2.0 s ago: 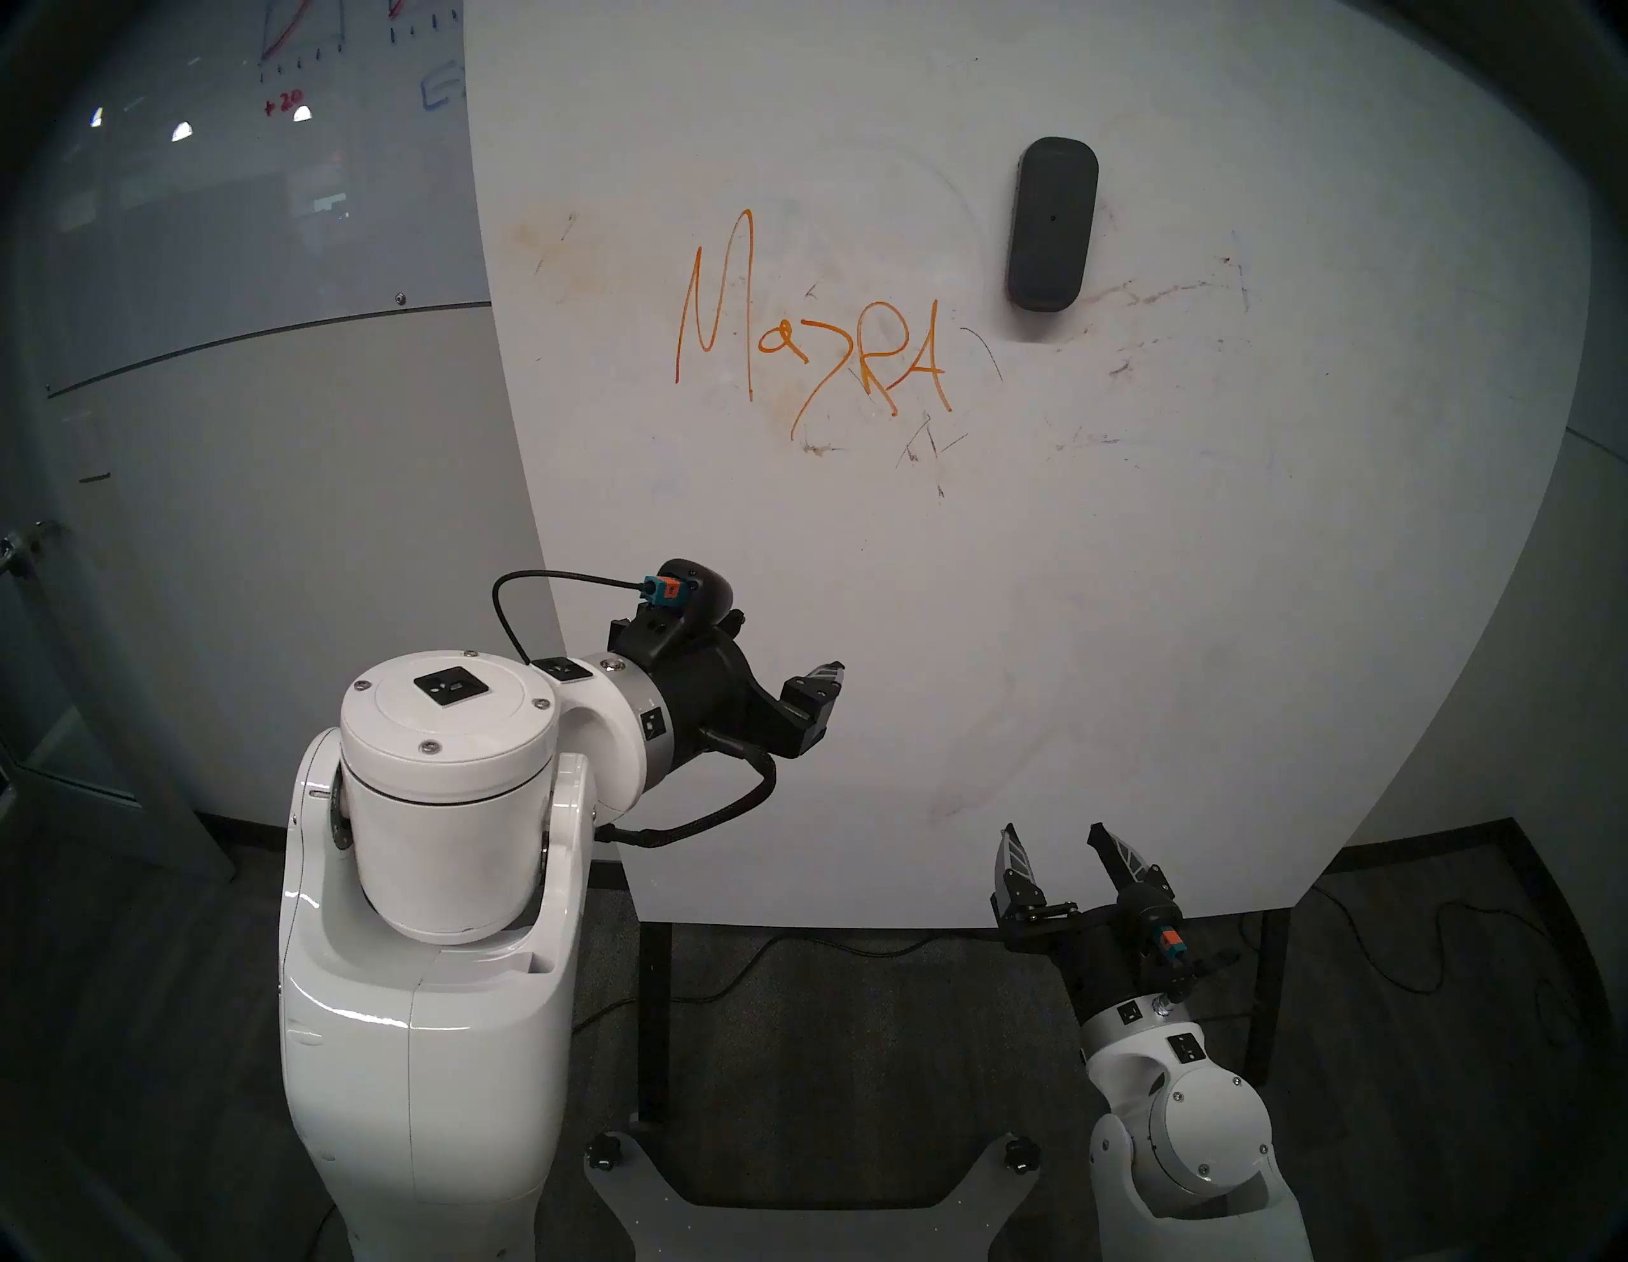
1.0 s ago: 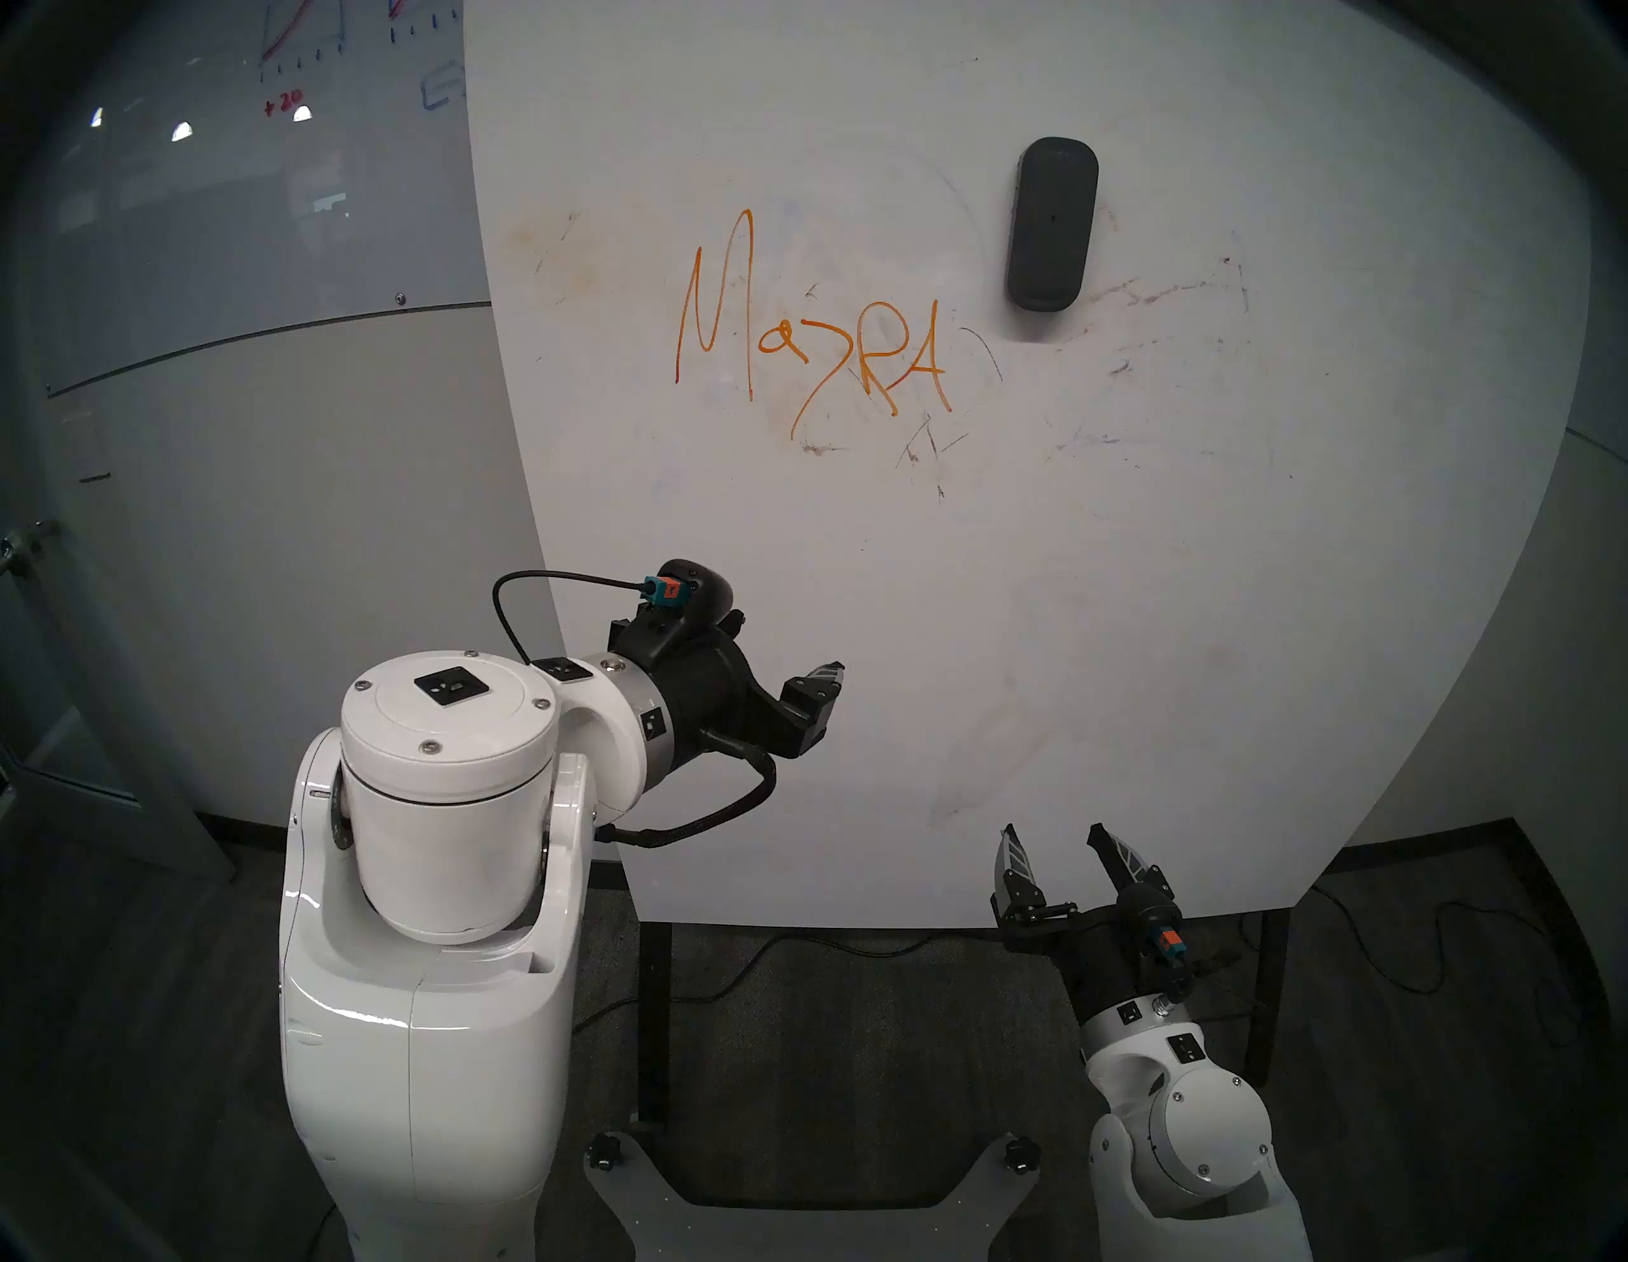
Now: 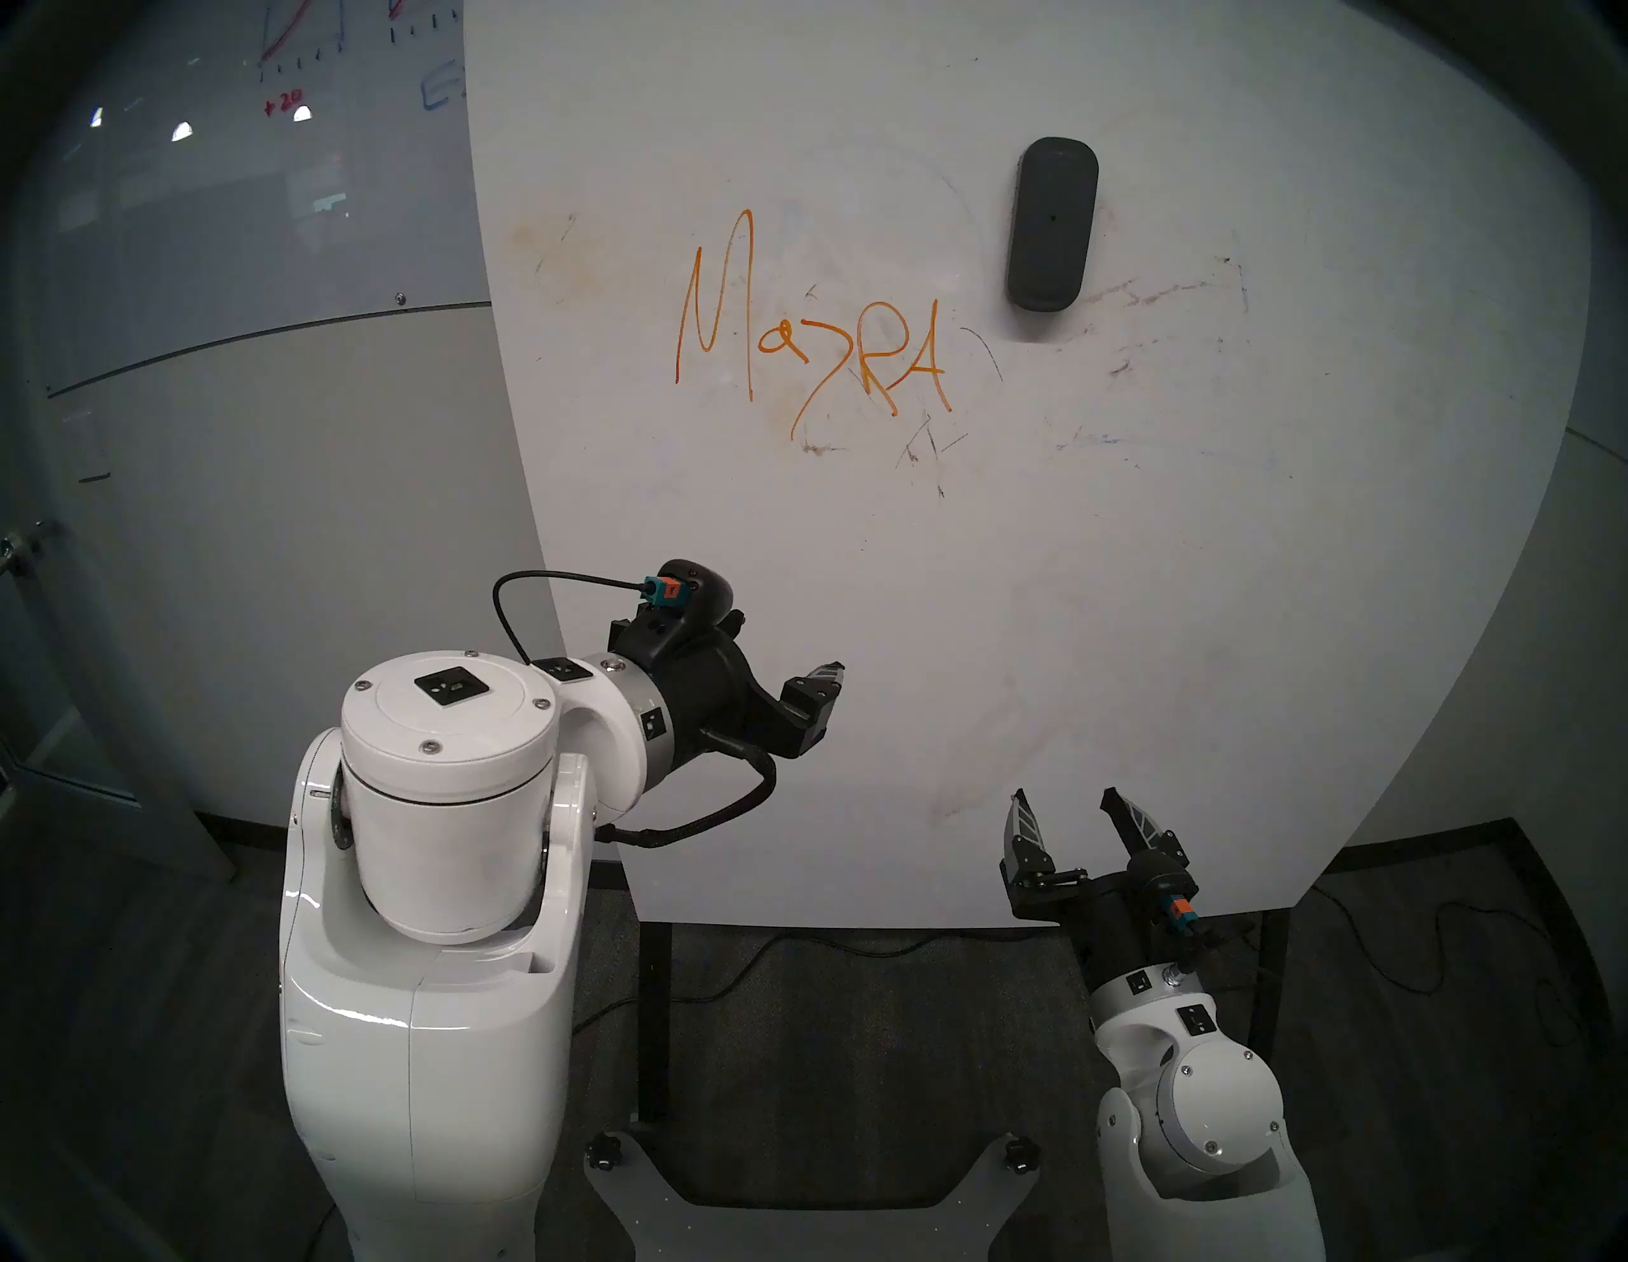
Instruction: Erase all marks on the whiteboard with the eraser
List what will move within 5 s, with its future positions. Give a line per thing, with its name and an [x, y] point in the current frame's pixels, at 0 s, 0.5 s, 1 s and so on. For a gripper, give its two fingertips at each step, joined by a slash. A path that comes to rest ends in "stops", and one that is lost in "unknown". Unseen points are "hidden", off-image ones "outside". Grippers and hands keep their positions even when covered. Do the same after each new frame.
robot's right gripper: [1099, 791]/[1017, 792] [1109, 747]/[1024, 751] [1125, 693]/[1036, 699] [1118, 639]/[1025, 648] [1123, 580]/[1025, 585] [1138, 524]/[1038, 525] [1141, 511]/[1040, 510] [1139, 475]/[1034, 480] [1146, 393]/[1037, 395] [1144, 316]/[1033, 312] [1102, 297]/[995, 299]

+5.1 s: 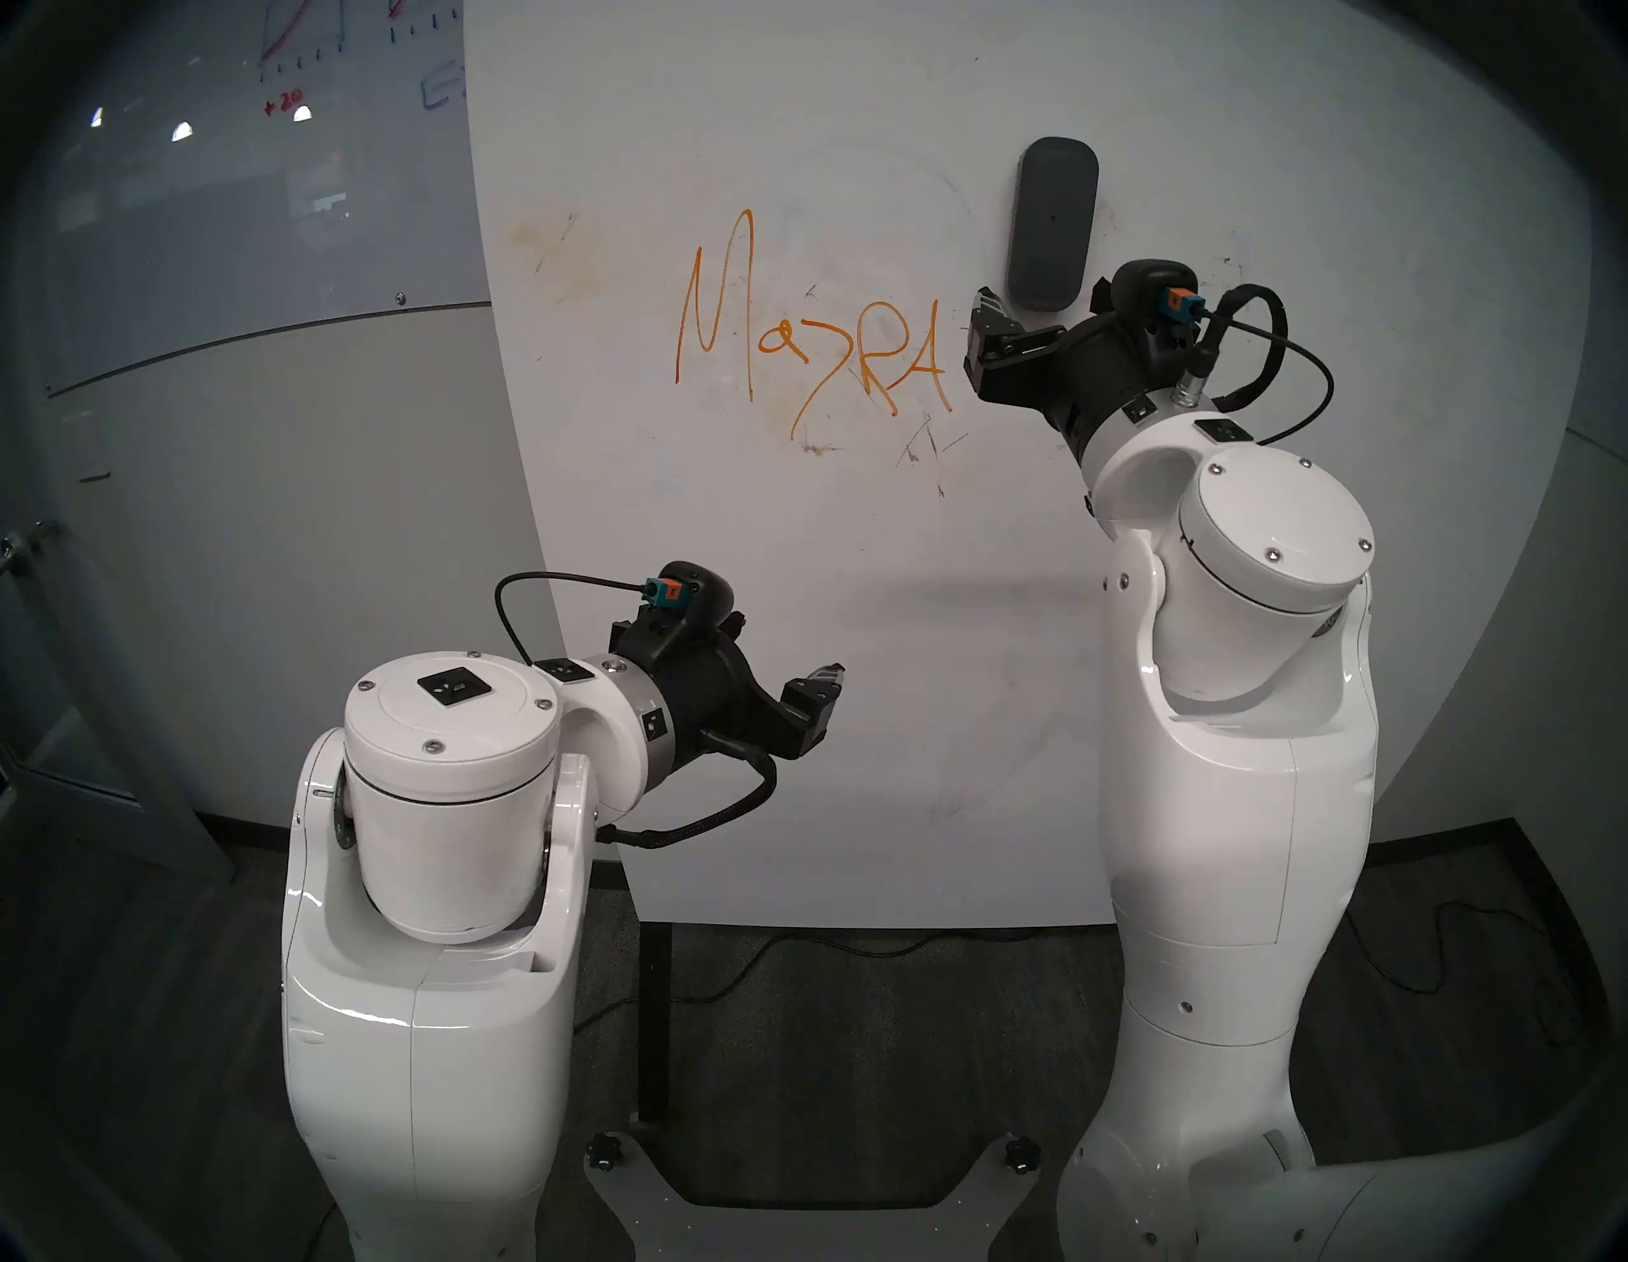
dark gray eraser: [1053, 224] [1053, 224] [1053, 224] [1053, 226] [1051, 231] [1043, 252] [1024, 284] [1001, 303] stops
robot's left gripper: [749, 619]/[836, 663] [749, 619]/[836, 663] [749, 619]/[836, 663] [749, 619]/[836, 663] [749, 619]/[836, 663] [749, 619]/[836, 663] [749, 619]/[836, 663] [749, 619]/[836, 663] [749, 619]/[836, 663] [739, 627]/[823, 675] [694, 655]/[777, 704]
robot's right gripper: [1099, 292]/[993, 295] [1102, 254]/[997, 258] [1110, 236]/[1011, 239] [1096, 214]/[1000, 218] [1075, 215]/[1026, 218] [1073, 244]/[1022, 248] [1053, 277]/[1002, 283] [1027, 296]/[976, 304] stops

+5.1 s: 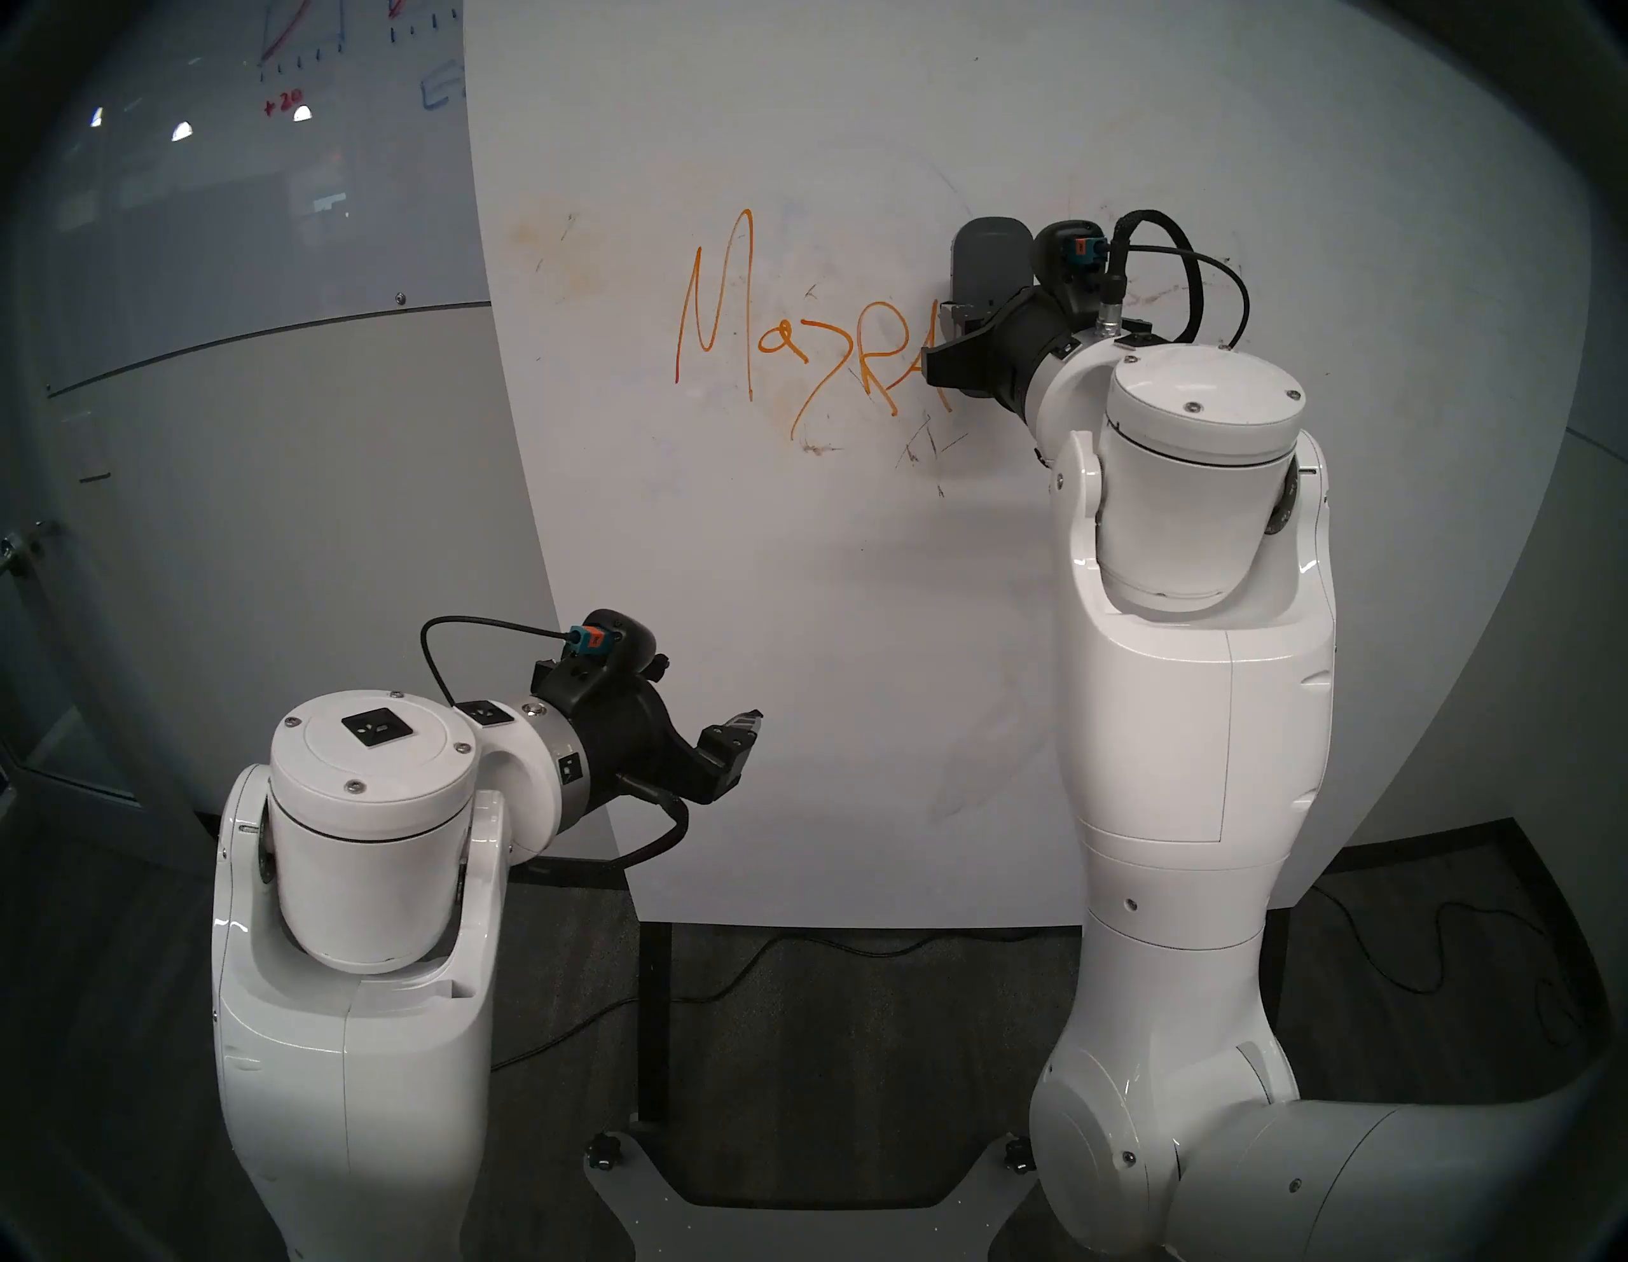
dark gray eraser: [989, 308] [989, 310] [995, 313] [995, 321] [995, 323] [992, 331] [989, 338] [991, 340] [987, 346] [974, 355] [954, 363]
robot's left gripper: [681, 660]/[763, 707] [606, 676]/[687, 719] [543, 676]/[625, 719] [504, 651]/[587, 697] [476, 624]/[561, 678] [429, 611]/[520, 672] [409, 623]/[501, 681] stops
robot's right gripper: [1016, 299]/[966, 306] [1016, 301]/[966, 307] [1020, 305]/[970, 310] [1020, 311]/[970, 316] [1019, 314]/[969, 319] [1014, 320]/[965, 325] [1013, 328]/[965, 333] [1015, 331]/[966, 336] [1017, 331]/[969, 337] [1004, 343]/[955, 351] [980, 346]/[931, 355]

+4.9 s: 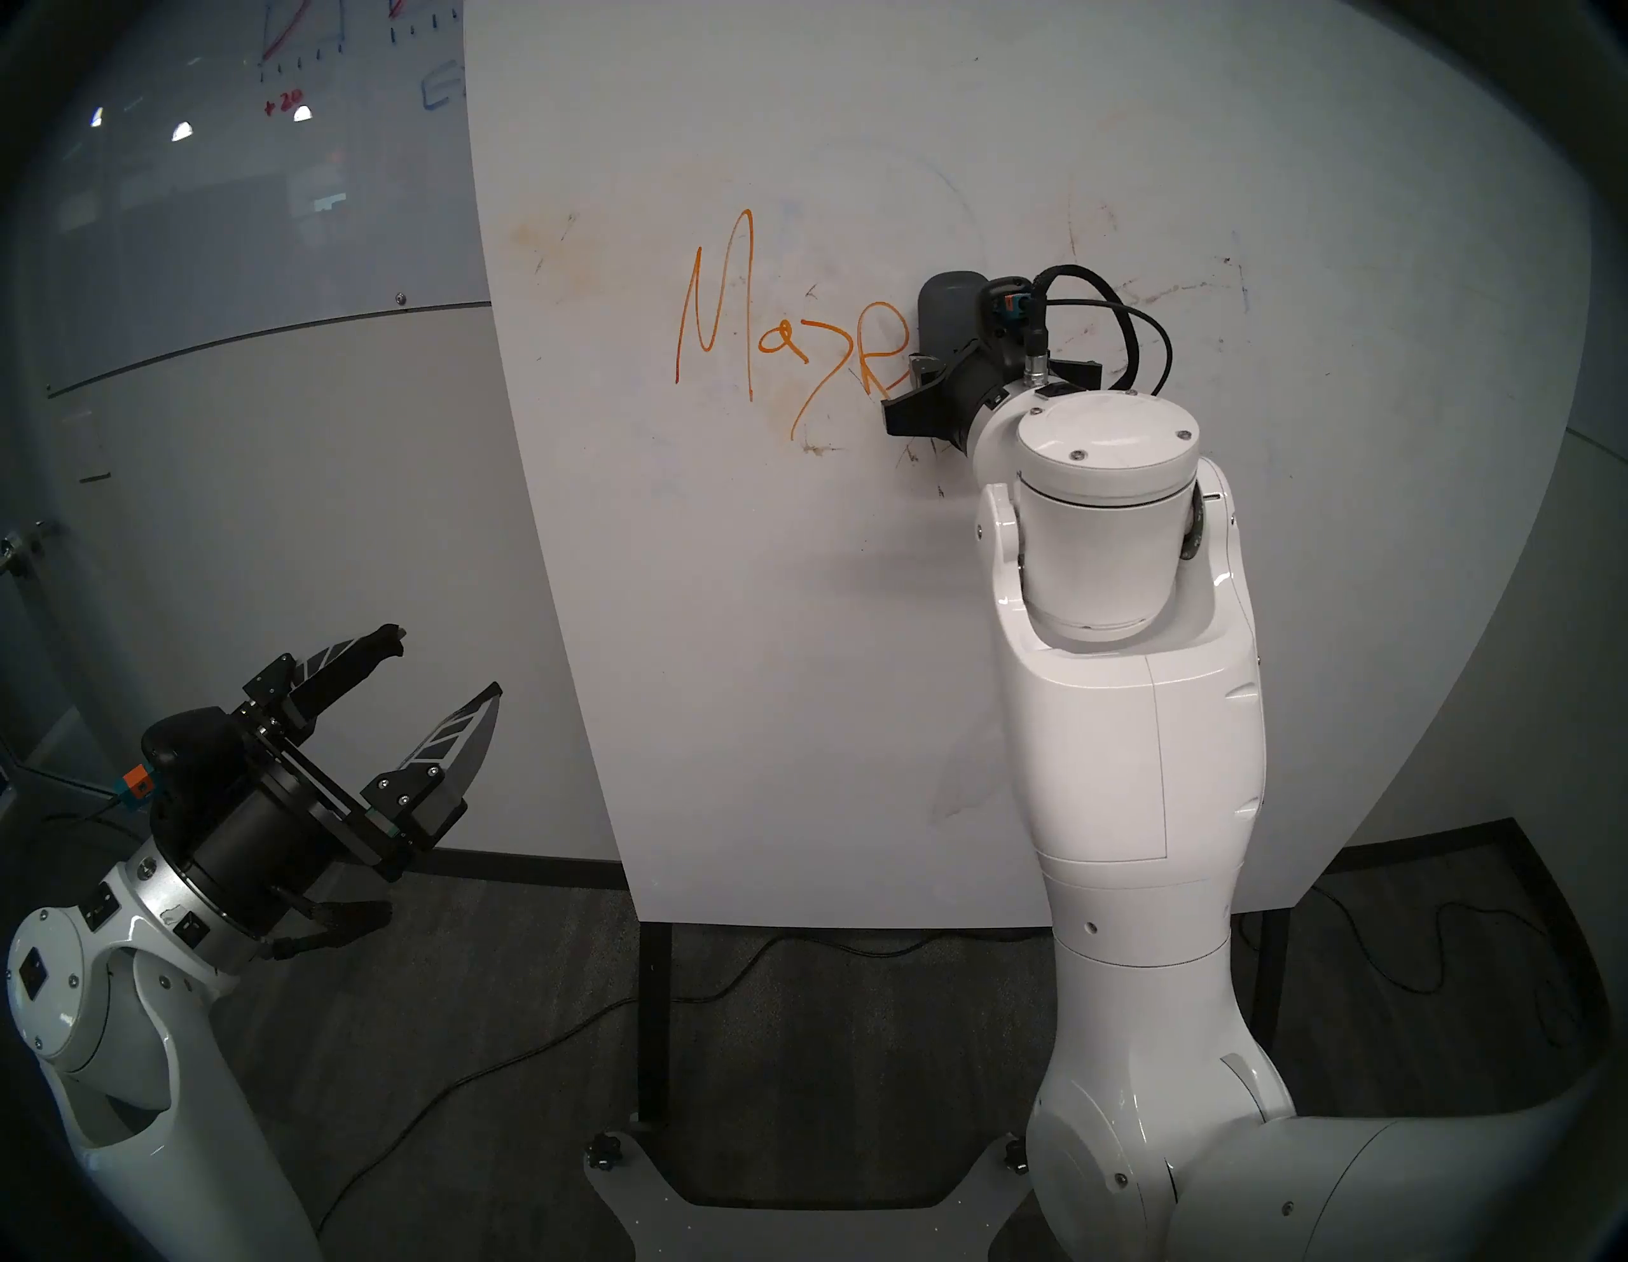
dark gray eraser: [954, 361] [955, 368] [956, 374] [948, 373] [924, 381] [930, 389] [945, 387] [959, 384] [972, 380] [970, 379] [948, 378]
robot's right gripper: [982, 347]/[934, 355] [975, 351]/[927, 359] [984, 362]/[937, 366] [975, 362]/[928, 364] [948, 368]/[901, 372] [959, 377]/[915, 381] [975, 375]/[931, 379] [989, 370]/[947, 374] [1009, 363]/[970, 366] [997, 364]/[963, 367] [979, 363]/[944, 366]

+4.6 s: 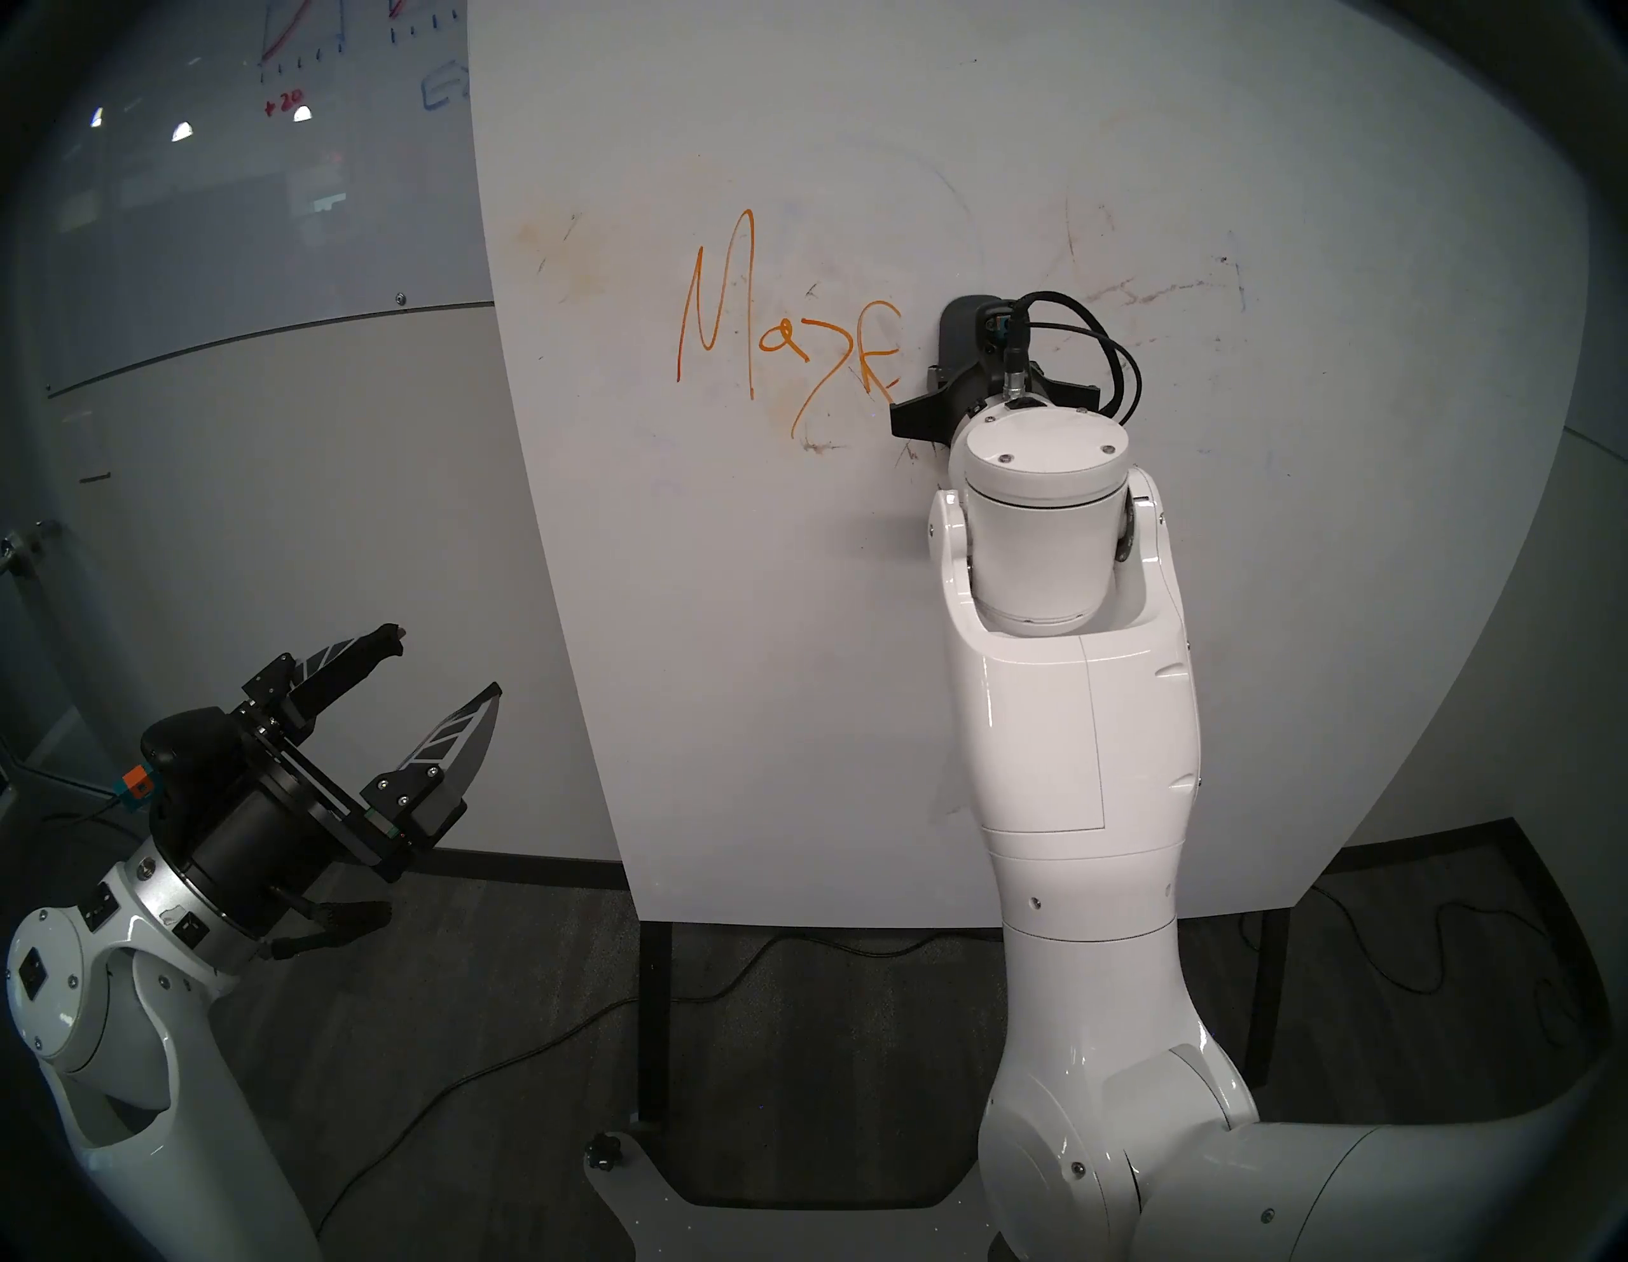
dark gray eraser: [969, 379] [943, 378] [916, 377] [884, 375] [845, 372] [794, 376] [777, 379] [770, 381] [793, 369] [849, 349] [895, 337]
robot's right gripper: [995, 364]/[960, 368] [969, 362]/[934, 365] [933, 362]/[898, 364] [911, 361]/[877, 364] [869, 356]/[834, 361] [817, 362]/[782, 367] [772, 357]/[737, 364] [798, 362]/[764, 370] [821, 350]/[787, 357] [886, 328]/[851, 333] [930, 319]/[902, 323]

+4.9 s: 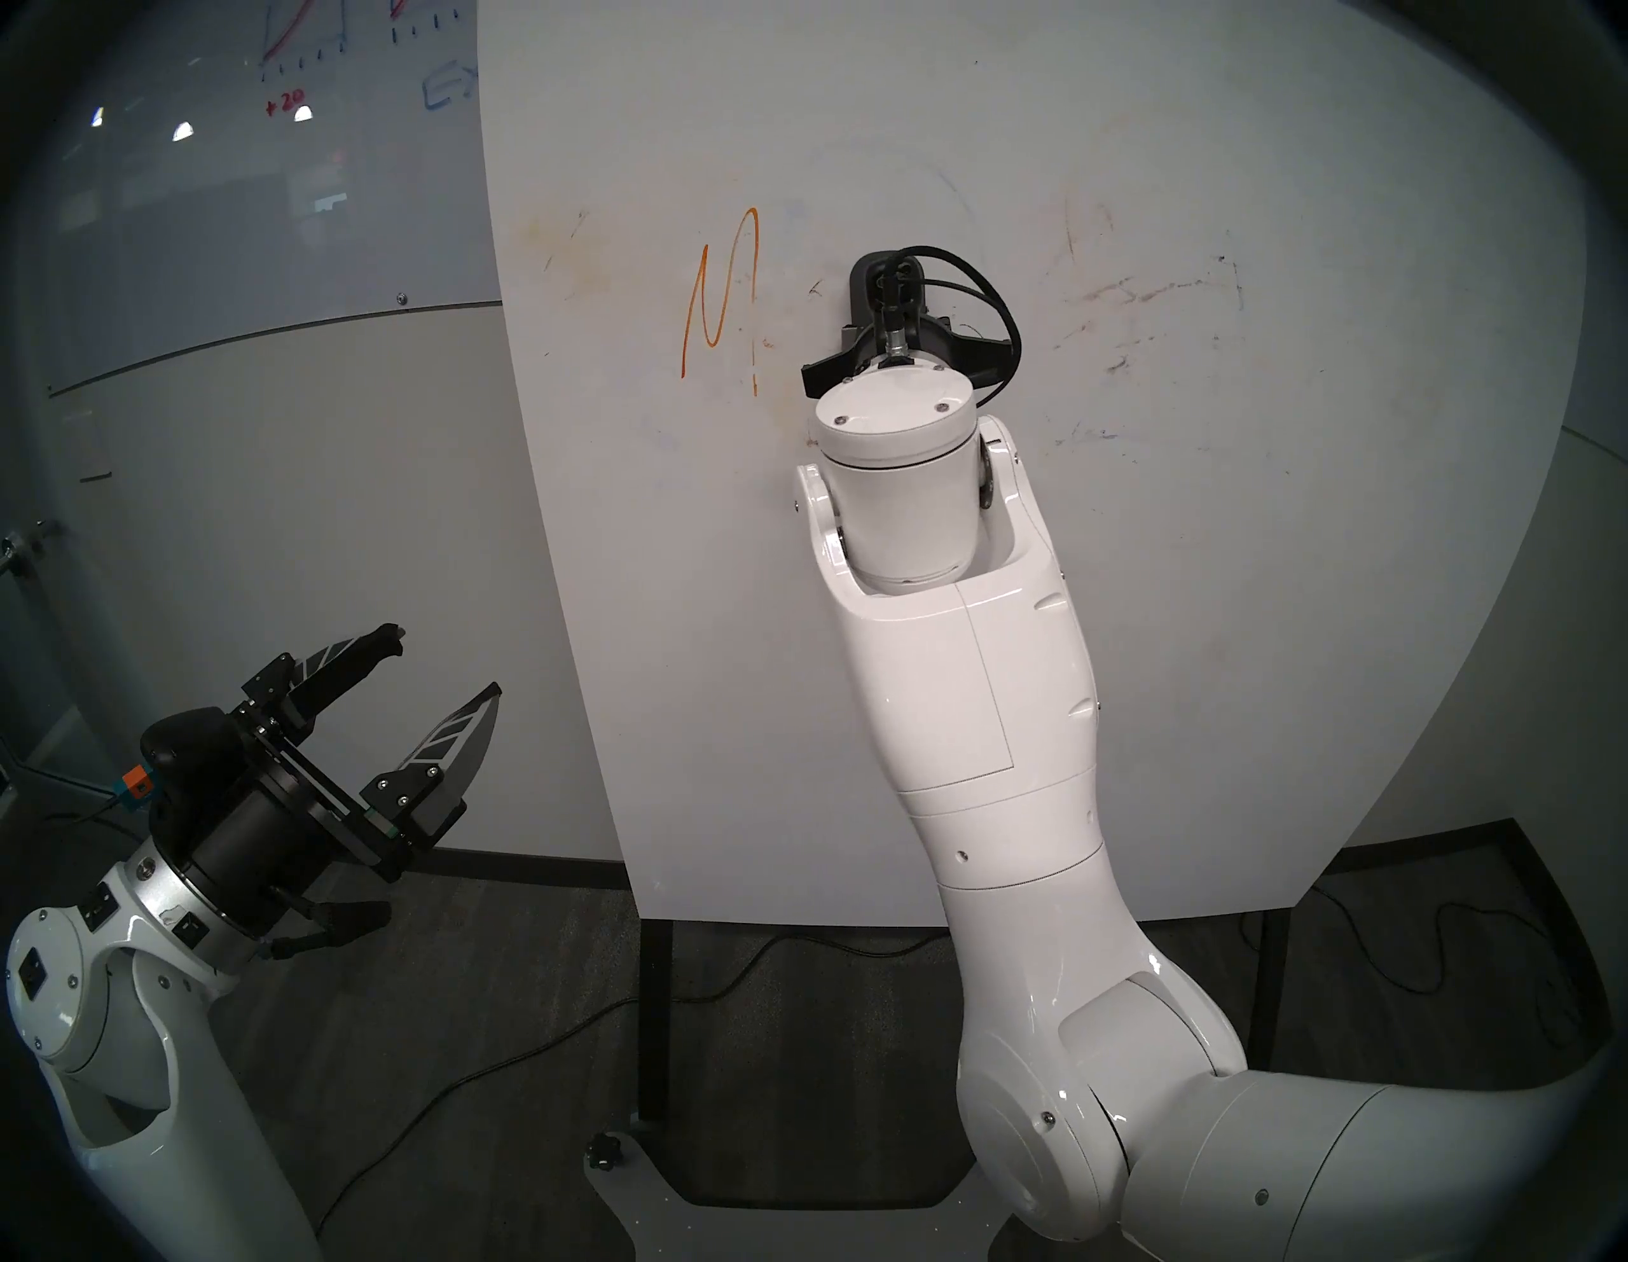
dark gray eraser: [885, 338] [933, 330] [974, 329] [972, 353] [921, 363] [870, 372] [814, 361] [772, 351] [755, 352] [737, 354] [720, 356]
robot's right gripper: [923, 321]/[895, 324] [970, 313]/[946, 315] [1011, 311]/[988, 313] [1005, 346]/[982, 347] [942, 388]/[916, 391] [898, 365]/[871, 369] [846, 345]/[817, 351] [803, 336]/[774, 341] [785, 338]/[756, 344] [753, 338]/[725, 345] [744, 340]/[716, 348]

